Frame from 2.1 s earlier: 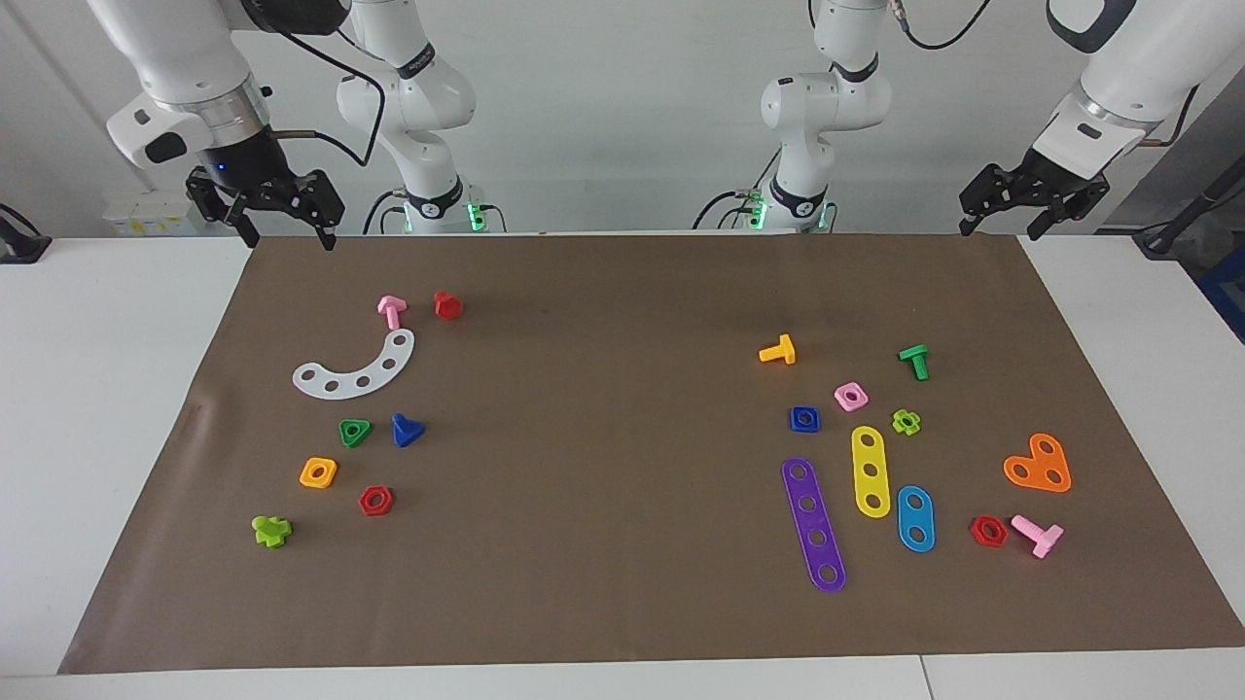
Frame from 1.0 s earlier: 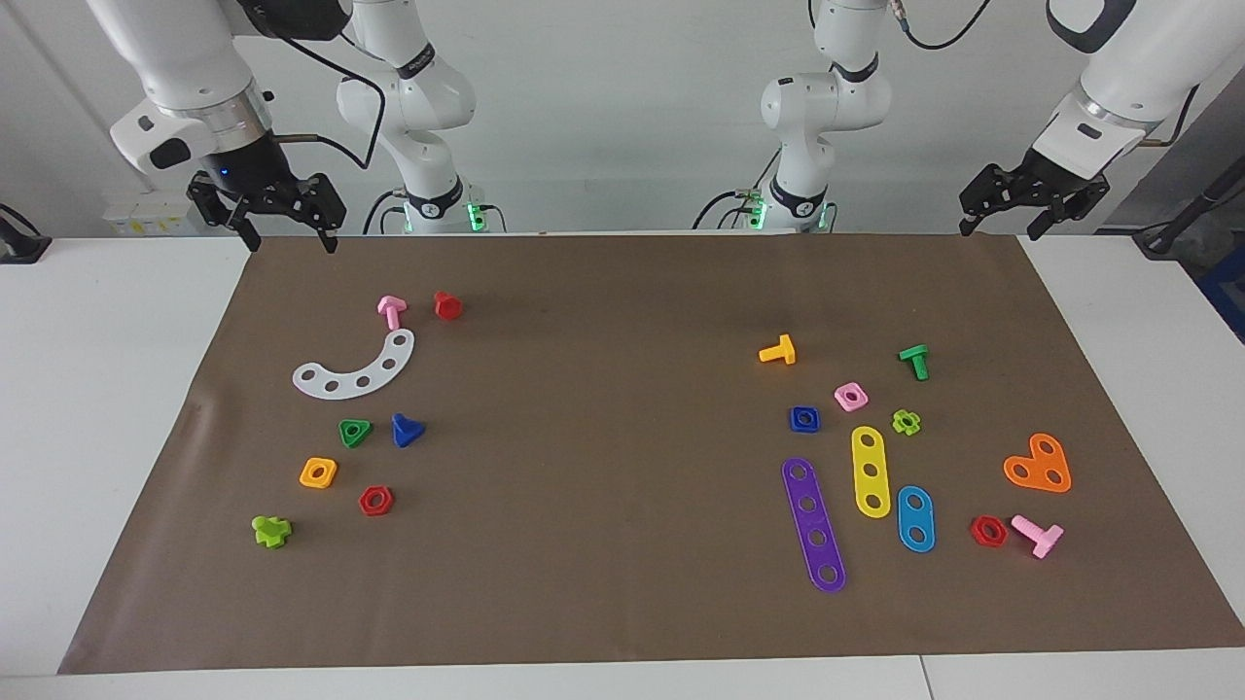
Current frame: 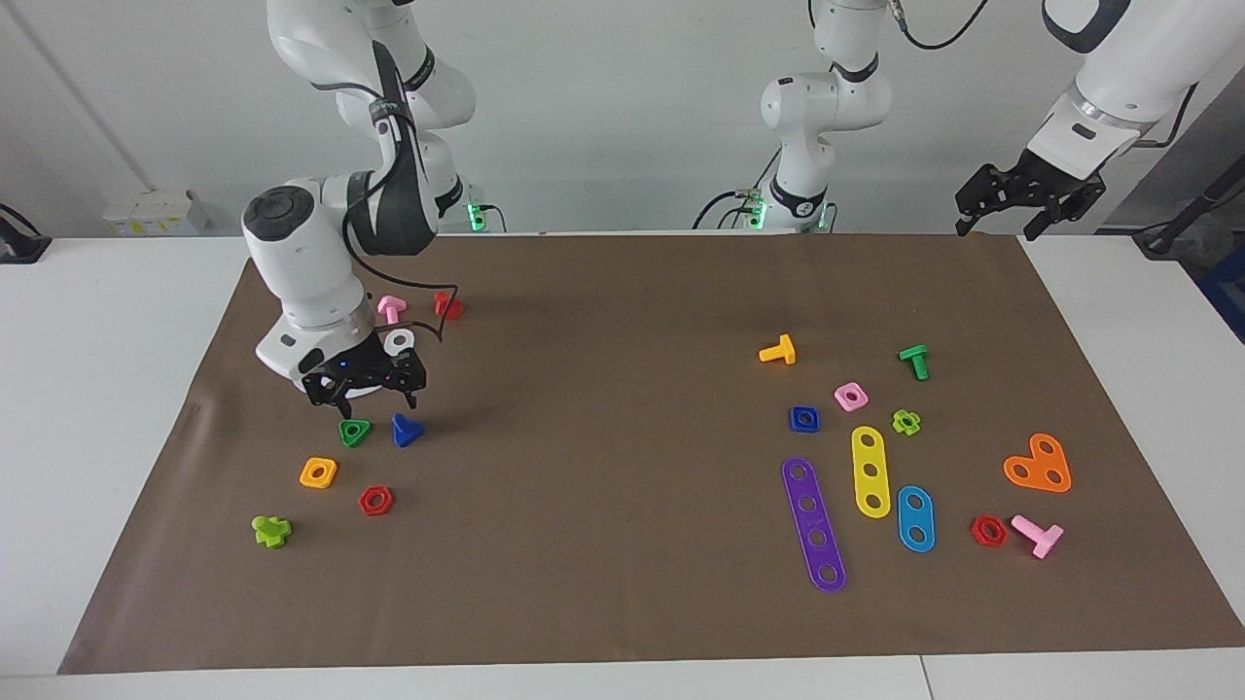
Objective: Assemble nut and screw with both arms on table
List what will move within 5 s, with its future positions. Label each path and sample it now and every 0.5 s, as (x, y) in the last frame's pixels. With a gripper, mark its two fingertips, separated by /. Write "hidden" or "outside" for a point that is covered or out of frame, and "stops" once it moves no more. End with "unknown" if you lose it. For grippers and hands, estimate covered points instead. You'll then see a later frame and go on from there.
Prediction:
blue triangular-head screw: (407, 430) (407, 430) (407, 430) (407, 430) (407, 430) (407, 430) (407, 429) (430, 408) (514, 389) (581, 384) (616, 381)
robot's right gripper: (350, 414)/(410, 404) (376, 432)/(427, 417) (385, 431)/(421, 420) (389, 434)/(417, 425) (392, 433)/(415, 426) (398, 432)/(409, 428) (398, 429)/(409, 426) (421, 408)/(433, 406) (503, 388)/(515, 387) (578, 383)/(590, 383) (608, 382)/(619, 382)

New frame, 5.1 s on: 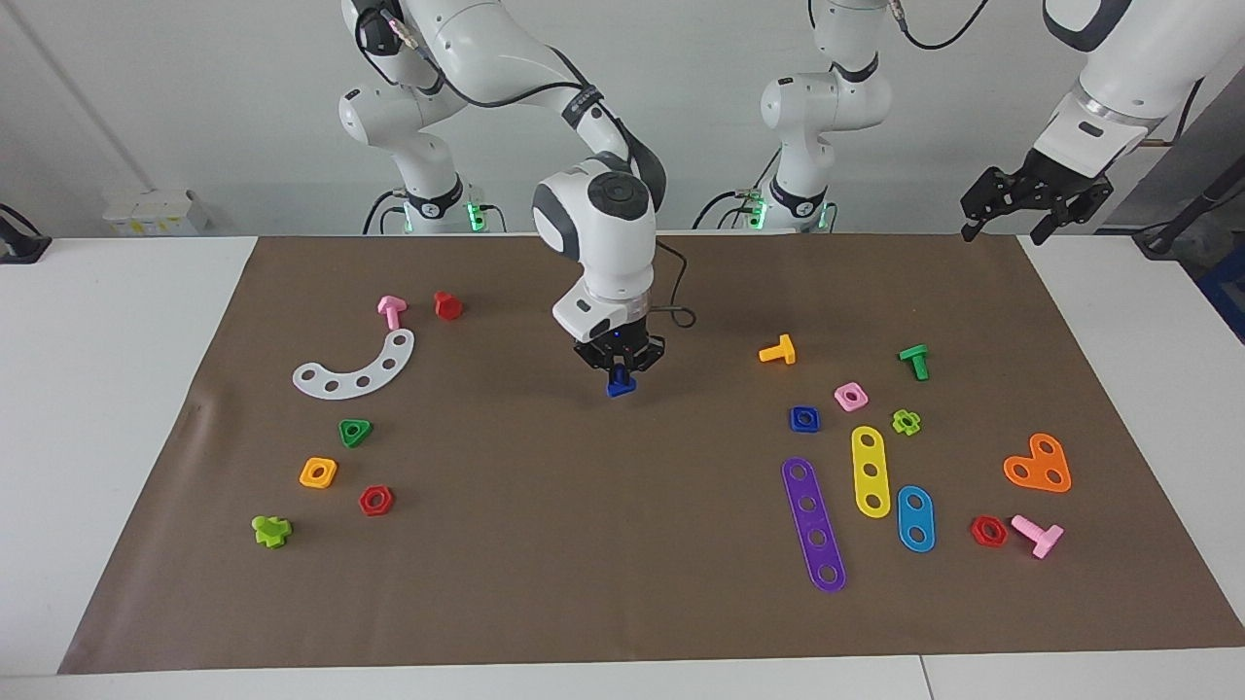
robot's left gripper: (972, 235)/(1037, 237) (973, 238)/(1038, 240) (972, 242)/(1036, 241) (965, 245)/(1027, 242) (941, 262)/(1003, 259) (872, 319)/(930, 315) (817, 371)/(872, 367) (791, 402)/(843, 399) (784, 421)/(833, 418) stops
robot's right gripper: (613, 382)/(624, 382) (621, 393)/(632, 394) (617, 395)/(628, 396) (603, 393)/(641, 396) (572, 381)/(628, 387) (463, 371)/(525, 377) (342, 318)/(408, 328) (256, 248)/(325, 256) (243, 229)/(312, 236) stops

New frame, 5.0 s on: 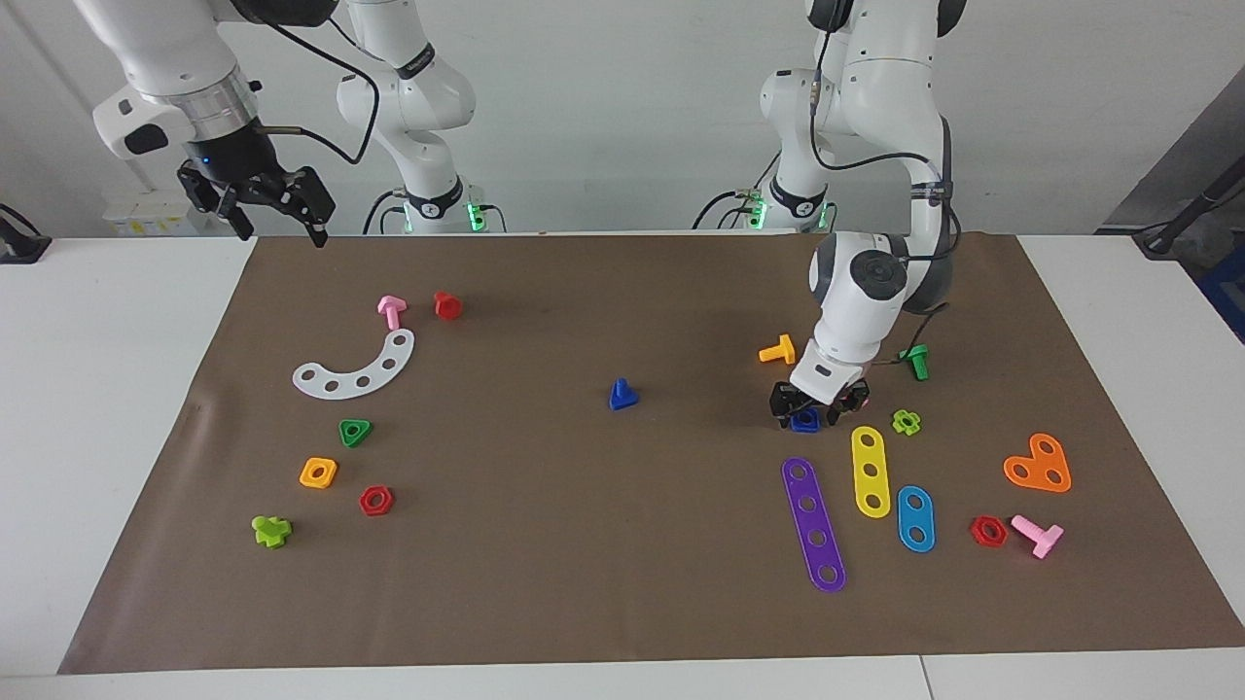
blue square nut: (803, 418) (803, 418) (804, 418) (806, 413) (768, 403) (696, 386) (636, 377) (626, 380) stops
robot's left gripper: (785, 424)/(829, 421) (788, 425)/(825, 422) (793, 426)/(819, 424) (799, 420)/(825, 417) (755, 409)/(783, 404) (668, 388)/(696, 383) (621, 385)/(648, 380) (609, 390)/(636, 386) (609, 387)/(635, 383) (609, 387)/(636, 383) (598, 386)/(646, 379)

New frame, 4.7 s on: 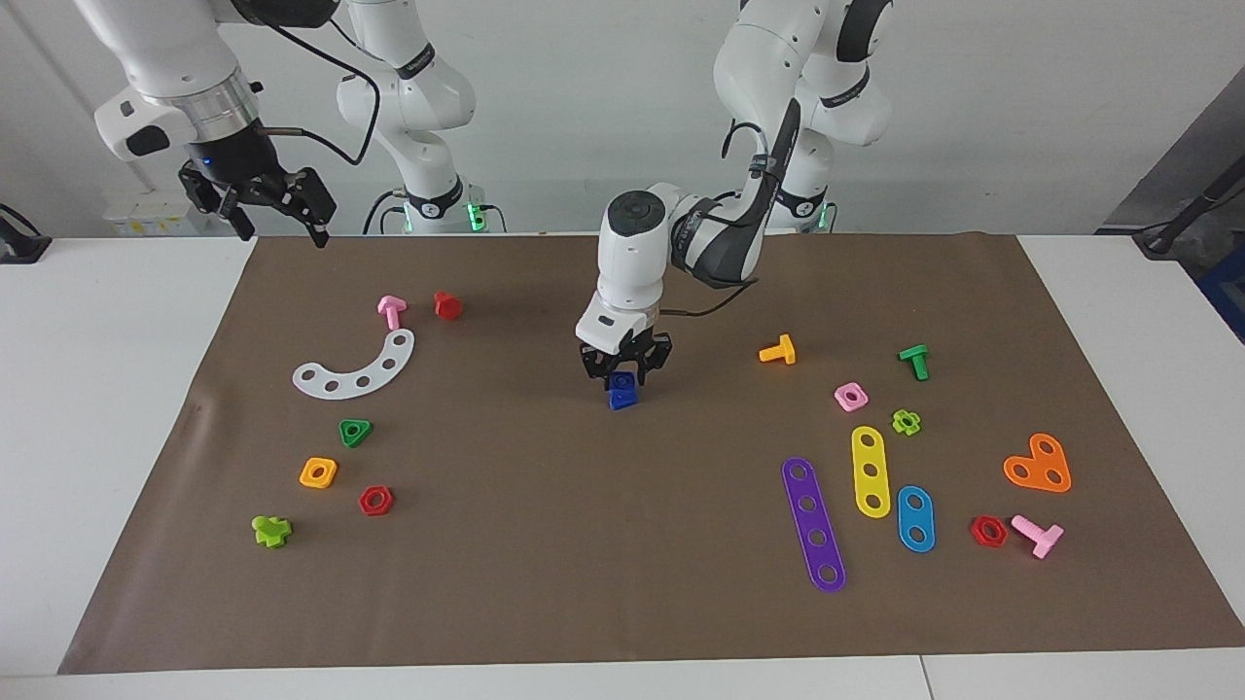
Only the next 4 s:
robot's left gripper: (607, 387)/(637, 383) (598, 386)/(647, 379) (635, 383)/(688, 376) (746, 373)/(803, 370) (884, 339)/(946, 339) (971, 270)/(1038, 271) (987, 259)/(1056, 262) (970, 256)/(1040, 261) (958, 249)/(1027, 256)

